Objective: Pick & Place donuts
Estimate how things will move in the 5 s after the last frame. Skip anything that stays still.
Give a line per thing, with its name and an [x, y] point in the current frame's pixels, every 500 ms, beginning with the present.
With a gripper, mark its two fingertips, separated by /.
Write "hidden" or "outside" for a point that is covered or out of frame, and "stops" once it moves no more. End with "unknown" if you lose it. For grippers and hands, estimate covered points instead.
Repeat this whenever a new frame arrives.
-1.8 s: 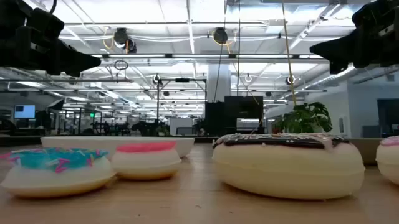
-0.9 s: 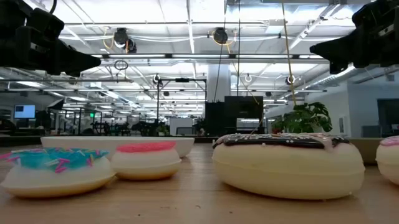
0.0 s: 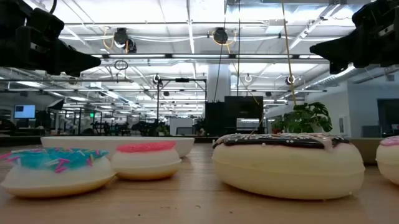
robot's left gripper: [102, 61]/[100, 60] [102, 61]/[100, 60] [102, 61]/[100, 60] [102, 61]/[100, 60] [102, 61]/[100, 60] [102, 61]/[100, 60] [102, 61]/[100, 60] [102, 53]/[101, 51] [105, 70]/[105, 69] [109, 68]/[109, 66] [109, 69]/[108, 67]
robot's right gripper: [313, 57]/[313, 57] [313, 57]/[313, 57] [313, 57]/[313, 57] [313, 57]/[313, 57] [313, 57]/[313, 57] [313, 57]/[313, 57] [313, 57]/[313, 57] [313, 56]/[313, 56] [313, 46]/[313, 46] [316, 2]/[316, 2] outside

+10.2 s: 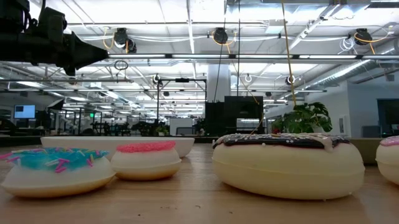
blue glazed donut with white drizzle: hidden hidden [322, 11] [288, 37] [287, 95] [308, 126] [307, 139] [309, 142] [310, 129] [309, 134] [310, 142]
robot's right gripper: outside outside [314, 25]/[314, 25] [286, 47]/[286, 47] [284, 99]/[284, 99] [305, 129]/[305, 129] [309, 142]/[309, 142] [309, 144]/[308, 144] [308, 131]/[306, 133] [306, 124]/[300, 127] [294, 102]/[288, 105]

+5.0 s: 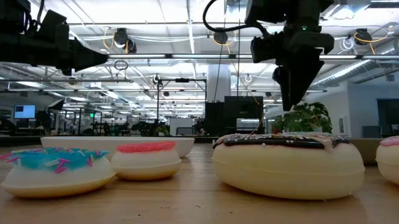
light pink glazed donut: [395, 160] [395, 160] [395, 160] [395, 160] [395, 160] [395, 160] [395, 160] [395, 160] [395, 160] [397, 160] [396, 140]
robot's right gripper: [294, 102]/[288, 105] [300, 66]/[299, 67] [328, 35]/[327, 35] [367, 1]/[367, 1] outside [390, 2]/[389, 3] outside/[381, 51] outside/[387, 99] outside/[374, 124] outside/[389, 159] outside

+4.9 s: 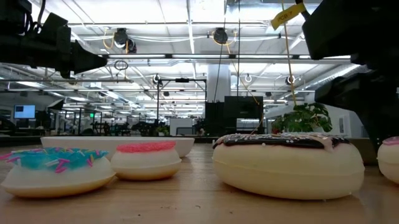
light pink glazed donut: [397, 160] [391, 62] hidden hidden hidden [327, 50] [349, 93] [371, 133] [375, 140] [377, 144] [378, 145]
robot's right gripper: outside outside/[397, 84] outside outside outside [322, 39]/[321, 39] [344, 106]/[344, 106] [363, 132]/[363, 132] [366, 139]/[365, 139] [368, 138]/[361, 140] [376, 137]/[361, 141]

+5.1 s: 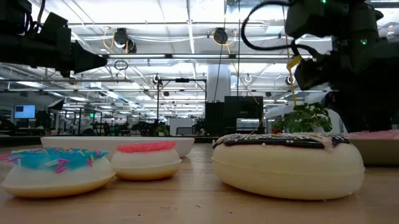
chocolate glazed donut: [288, 166] [288, 166] [288, 166] [288, 166] [288, 166] [288, 166] [288, 164] [292, 128] [301, 55] [307, 10] [304, 53]
robot's right gripper: [373, 132]/[358, 137] [317, 57]/[307, 73] [288, 0]/[279, 17] [242, 20]/[240, 24] [232, 57]/[227, 60] [272, 123]/[247, 124] [281, 173]/[249, 163] [278, 159]/[266, 158] [277, 18]/[277, 19] [294, 18]/[294, 19] [293, 79]/[292, 79]

